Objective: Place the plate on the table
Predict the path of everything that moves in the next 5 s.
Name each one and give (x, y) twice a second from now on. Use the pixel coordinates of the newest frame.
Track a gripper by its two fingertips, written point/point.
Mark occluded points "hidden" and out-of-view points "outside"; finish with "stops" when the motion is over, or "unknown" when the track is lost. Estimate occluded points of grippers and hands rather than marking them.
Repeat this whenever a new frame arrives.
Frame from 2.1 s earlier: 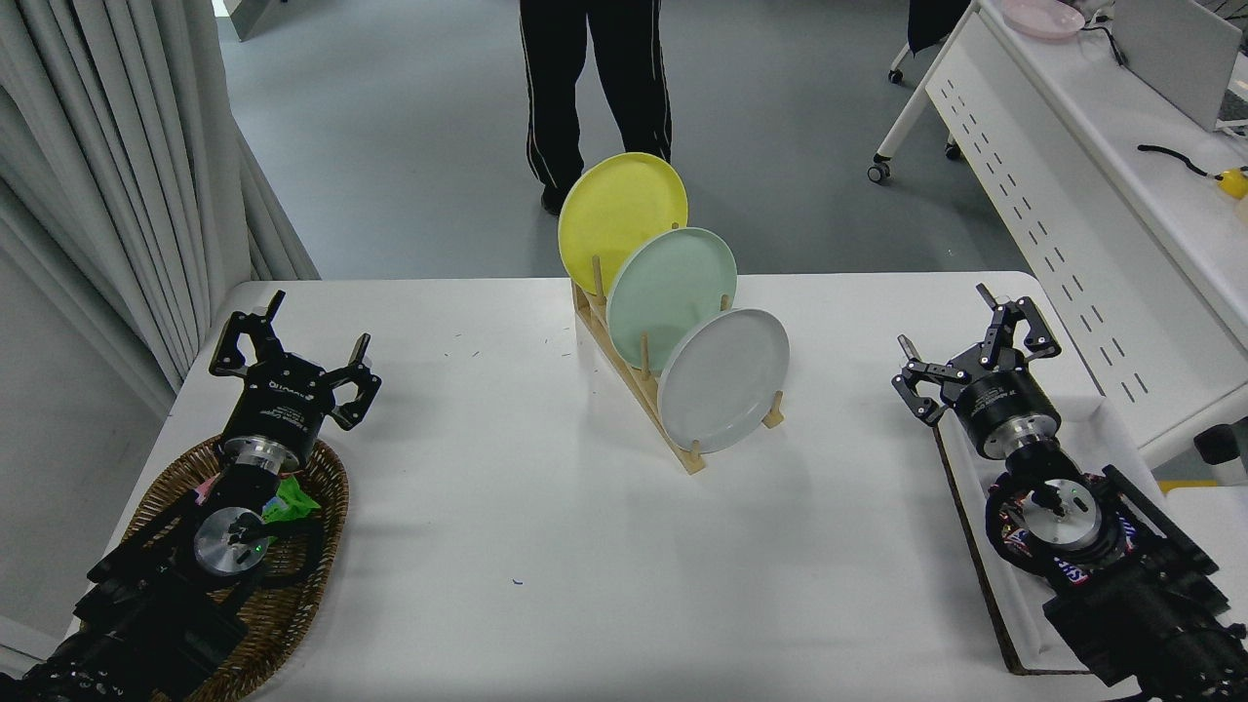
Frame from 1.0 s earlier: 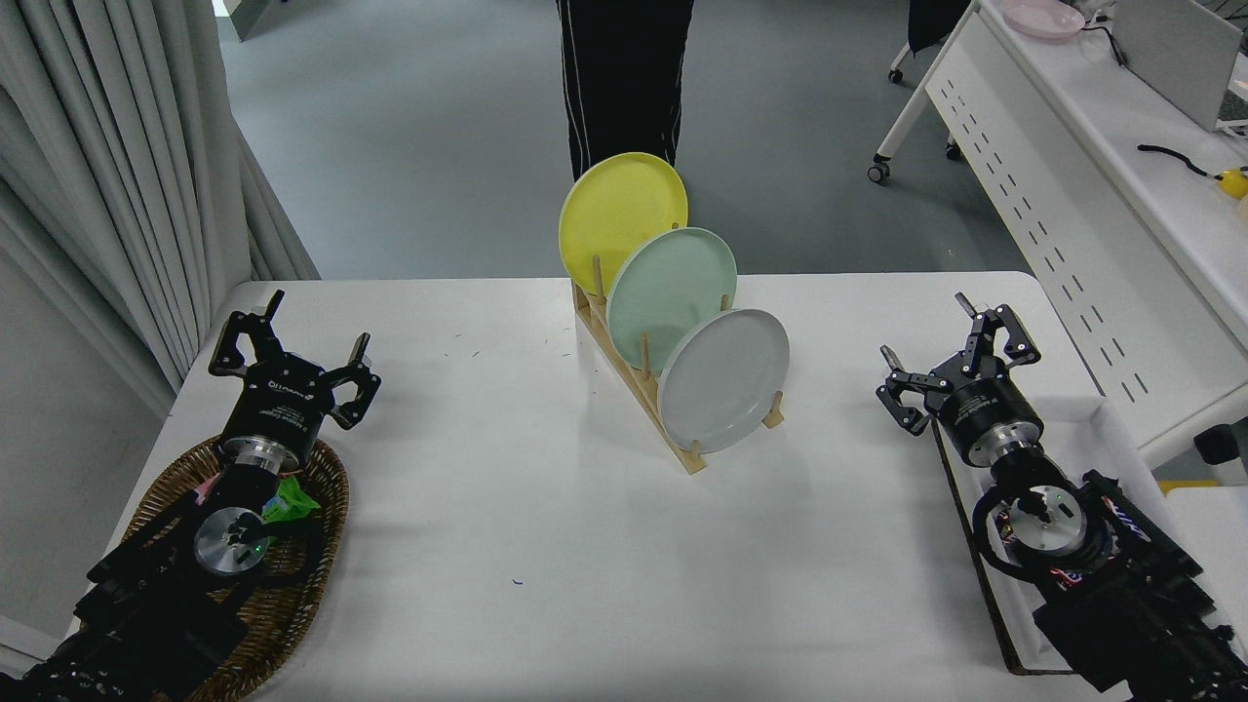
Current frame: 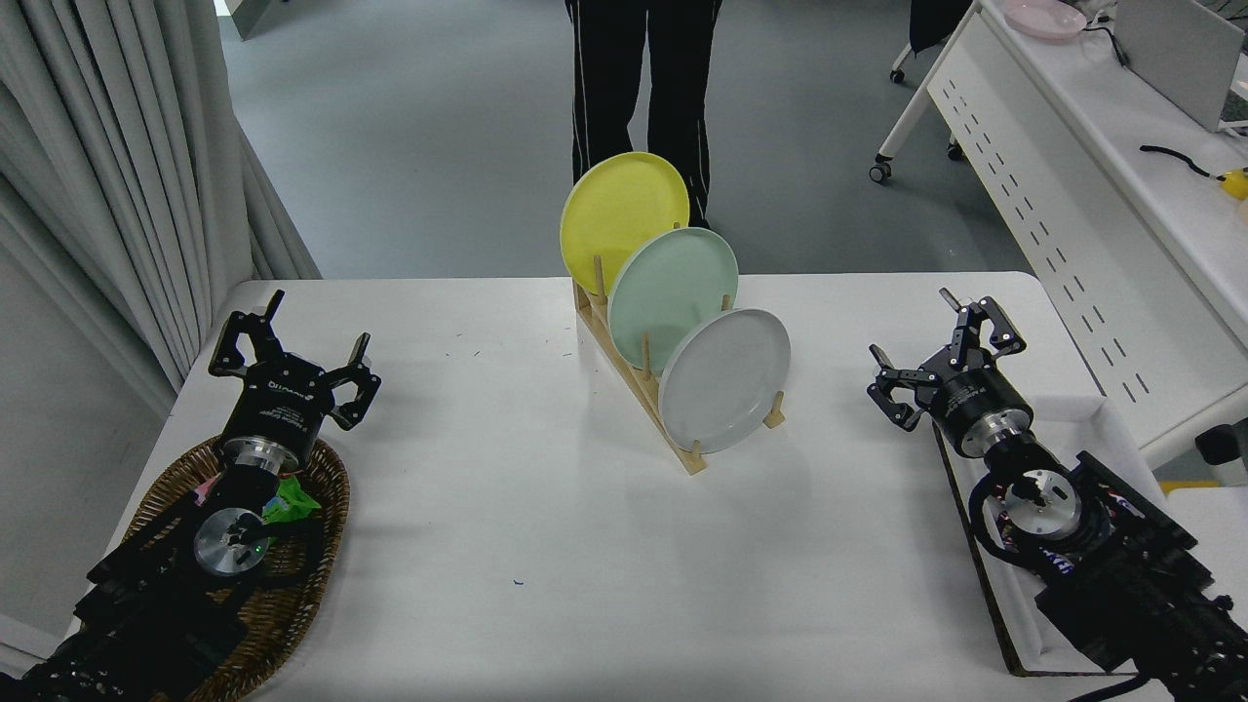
robot's right gripper: (946, 290)/(882, 341) (891, 251)/(842, 319) (831, 244)/(813, 327) (817, 241)/(817, 323) (768, 261)/(783, 339) (731, 263)/(748, 339) (720, 266)/(731, 334) (720, 280)/(726, 328) (718, 281)/(723, 319) (722, 285)/(725, 314) (719, 292)/(722, 314)

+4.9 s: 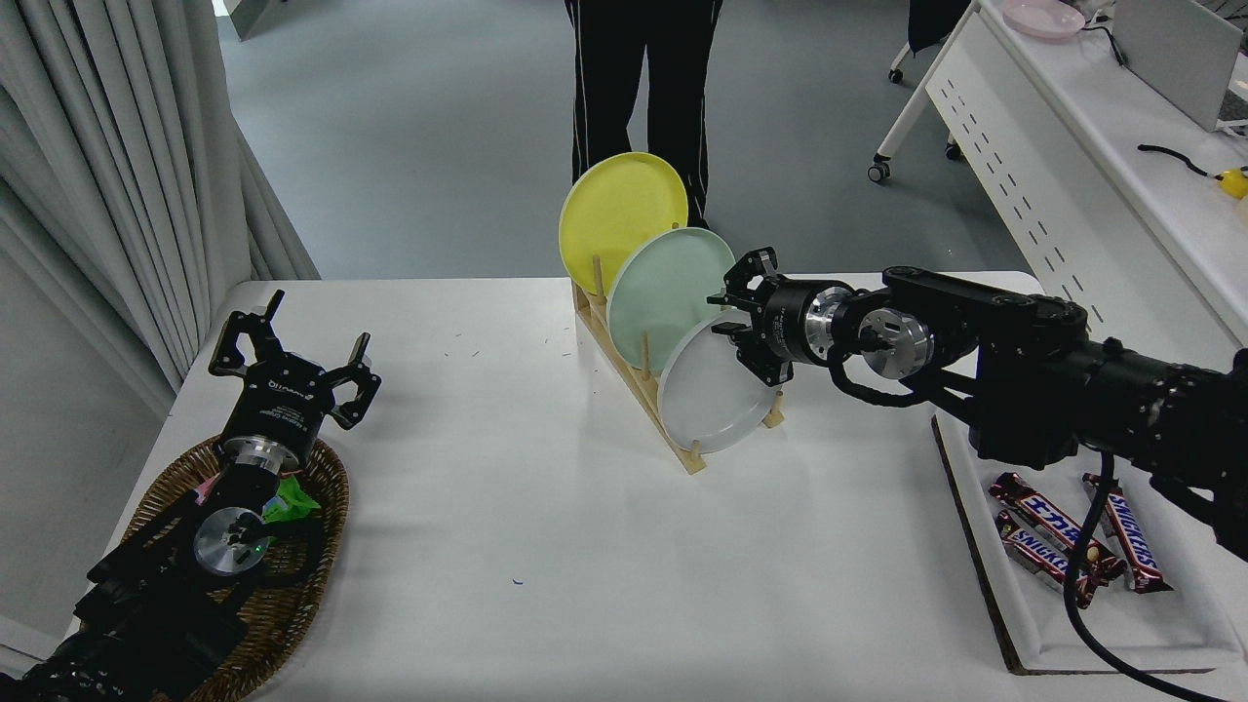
light grey plate: (723, 380) (723, 380) (721, 380) (719, 381) (716, 372) (721, 344) (701, 320) (669, 395) (675, 505) (643, 547) (613, 565)
robot's right gripper: (720, 291)/(723, 314) (716, 295)/(719, 314) (713, 301)/(714, 313) (715, 306)/(715, 310) (715, 302)/(715, 302) (732, 250)/(732, 250) (733, 232)/(733, 232) (718, 309)/(718, 309) (732, 438)/(732, 438) (709, 493)/(709, 493) (681, 523)/(681, 523)

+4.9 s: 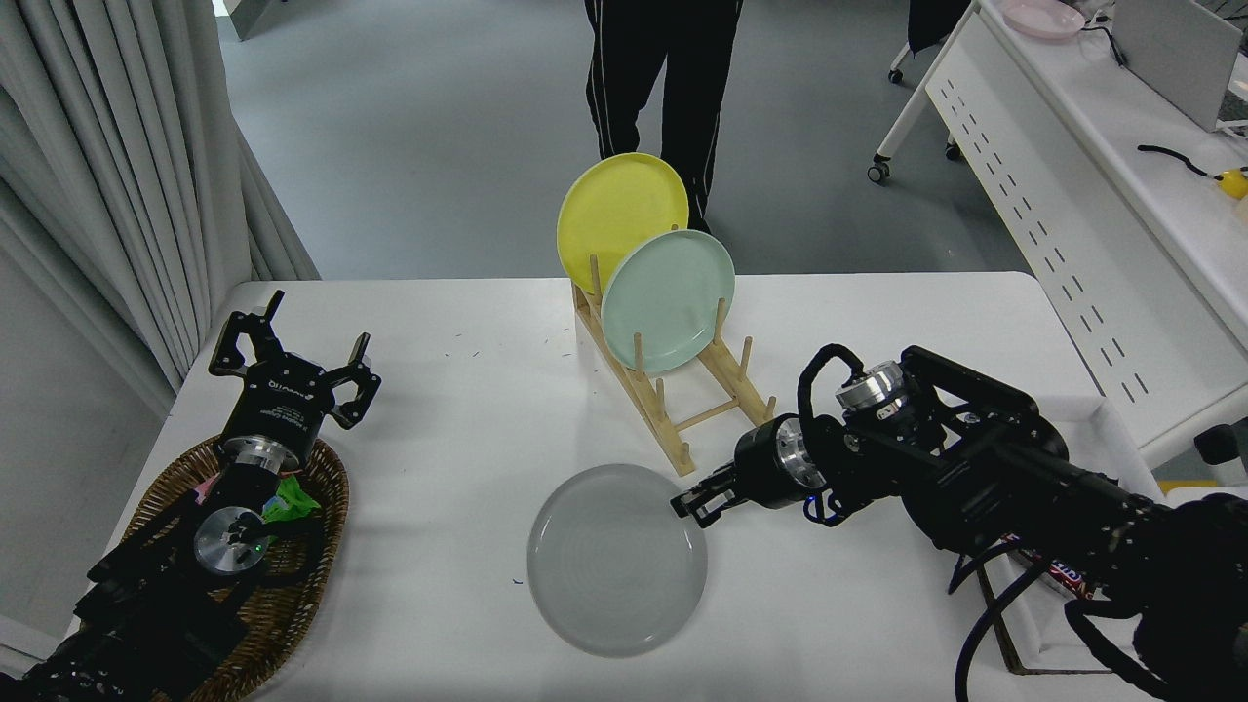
light grey plate: (616, 560) (599, 585) (599, 601) (603, 602) (608, 593) (614, 593) (619, 603) stops
robot's right gripper: (685, 517)/(685, 517) (669, 540)/(669, 540) (669, 556)/(669, 556) (673, 559)/(673, 559) (679, 551)/(679, 551) (685, 552)/(685, 552) (717, 530)/(666, 568) (712, 506)/(661, 545) (682, 442)/(636, 491) (640, 323)/(599, 390) (815, 181)/(744, 238)

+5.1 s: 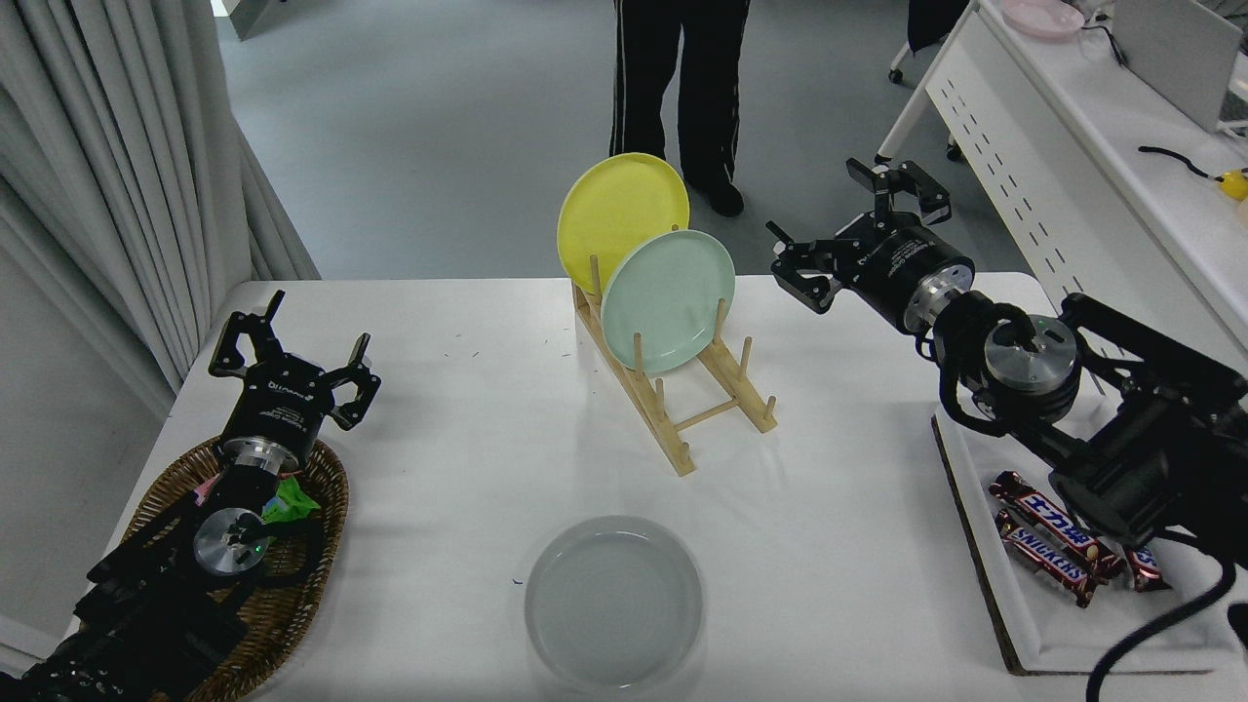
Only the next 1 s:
robot's right gripper: (847, 171)/(773, 227) (963, 198)/(881, 246) (997, 261)/(917, 304)

